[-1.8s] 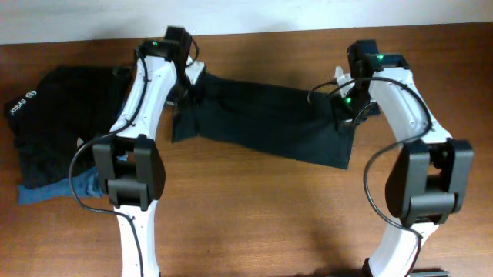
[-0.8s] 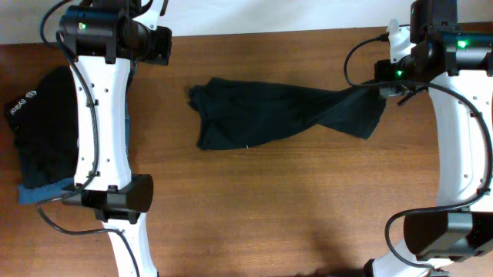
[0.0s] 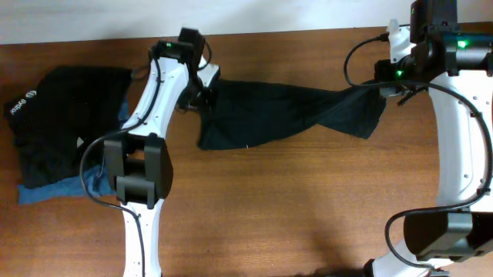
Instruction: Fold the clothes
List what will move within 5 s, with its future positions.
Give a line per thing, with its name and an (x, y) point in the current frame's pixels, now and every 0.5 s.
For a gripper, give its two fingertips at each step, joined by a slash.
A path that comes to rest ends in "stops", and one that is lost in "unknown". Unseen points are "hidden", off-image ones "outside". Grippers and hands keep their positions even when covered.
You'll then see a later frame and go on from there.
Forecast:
dark green t-shirt: (280, 112) (280, 112) (280, 112) (280, 112) (280, 111) (272, 96) (264, 80) (265, 93) (267, 107) (265, 102) (258, 52)
robot's left gripper: (198, 106)/(213, 109) (206, 108)/(220, 110) (207, 110)/(221, 112) (205, 112)/(221, 114) (214, 109)/(218, 109) (212, 94)/(212, 94) (170, 27)/(171, 27) (143, 28)/(144, 28) (128, 26)/(129, 26) outside outside
robot's right gripper: (385, 85)/(385, 85) (385, 86)/(385, 86) (385, 86)/(385, 86) (385, 86)/(385, 86) (385, 87)/(385, 87) (385, 87)/(385, 87) (386, 86)/(387, 86) (419, 87)/(419, 87) (436, 66)/(436, 66) (382, 34)/(382, 34) (395, 26)/(395, 26)

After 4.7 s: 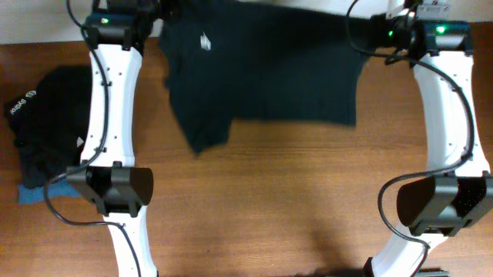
dark green t-shirt: (258, 68) (258, 41) (279, 103) (276, 108) (275, 112) (273, 115) (271, 119) stops
robot's left gripper: outside (170, 35)/(171, 35) (189, 128)/(189, 128) (186, 146)/(187, 146) (179, 142)/(180, 142) (174, 146)/(191, 150) (176, 134)/(195, 138) (183, 105)/(197, 108) (180, 91)/(190, 92) (186, 88)/(193, 89) (185, 92)/(192, 92)
robot's right gripper: (382, 25)/(383, 25) (388, 64)/(388, 64) (375, 133)/(375, 133) (373, 158)/(373, 158) (380, 159)/(380, 159) (373, 159)/(386, 158) (365, 139)/(374, 140) (360, 127)/(364, 127) (352, 137)/(354, 137) (349, 141)/(351, 141) (349, 142)/(351, 142)

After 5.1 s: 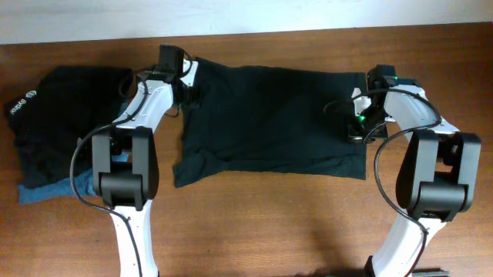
dark green t-shirt: (270, 122) (261, 119) (255, 116) (255, 117) (255, 117) (265, 119) (280, 120) stops
robot's left gripper: (188, 95)/(194, 95) (174, 84)/(180, 84) (161, 88)/(176, 90) (153, 74)/(174, 77) (152, 85)/(173, 88) (167, 93)/(188, 95) (178, 105)/(193, 106) (195, 129)/(200, 129) (196, 141)/(201, 141) (183, 139)/(187, 140) (179, 139)/(189, 139)
robot's right gripper: (350, 142)/(351, 142) (350, 144)/(351, 144) (350, 144)/(351, 144) (341, 135)/(341, 135) (337, 140)/(337, 140) (352, 138)/(352, 138) (373, 135)/(373, 135) stops

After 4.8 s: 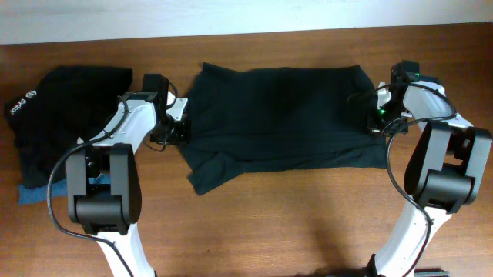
robot's left gripper: (180, 139)/(184, 139) (176, 136)/(188, 136) (169, 114)/(187, 115) (183, 126)/(202, 129) (182, 145)/(201, 148) (189, 170)/(207, 175) (194, 169)/(203, 172) (196, 175)/(200, 176) (197, 150)/(201, 151) (200, 130)/(204, 131) (194, 137)/(208, 141)
robot's right gripper: (373, 135)/(373, 135) (373, 137)/(373, 137) (382, 116)/(386, 116) (384, 127)/(393, 129) (381, 143)/(423, 151) (385, 151)/(429, 161) (392, 152)/(435, 163) (395, 149)/(433, 159) (394, 141)/(432, 151) (385, 136)/(423, 146) (379, 142)/(415, 152)

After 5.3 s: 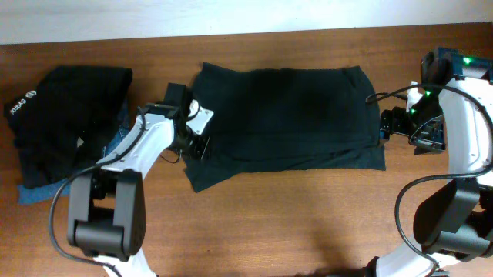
robot's left gripper: (195, 150)/(208, 154) (197, 159)/(210, 162) (205, 162)/(207, 162) (208, 138)/(210, 139) (208, 123)/(211, 124) (201, 140)/(215, 144) (202, 158)/(213, 161) (208, 161)/(211, 162) (211, 153)/(211, 153) (209, 158)/(210, 158) (207, 159)/(211, 160)
robot's right gripper: (380, 144)/(415, 153) (380, 144)/(414, 153) (381, 144)/(413, 152) (382, 142)/(412, 149) (375, 145)/(402, 151) (367, 159)/(395, 166) stops

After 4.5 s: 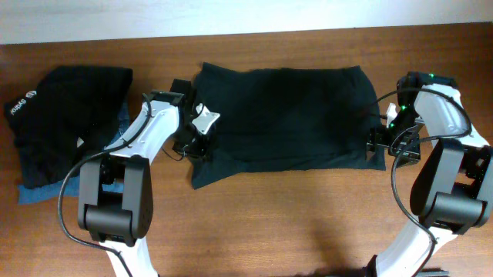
robot's left gripper: (209, 158)/(210, 158) (207, 159)/(211, 160) (209, 159)/(210, 159) (211, 136)/(211, 136) (210, 134)/(210, 134) stops
robot's right gripper: (367, 159)/(395, 166) (367, 159)/(395, 166) (367, 159)/(395, 166) (367, 159)/(395, 166) (367, 147)/(394, 153) (369, 140)/(389, 145) (366, 146)/(385, 150) (371, 147)/(379, 149) (369, 150)/(381, 152) (372, 155)/(384, 158) (376, 154)/(383, 156)

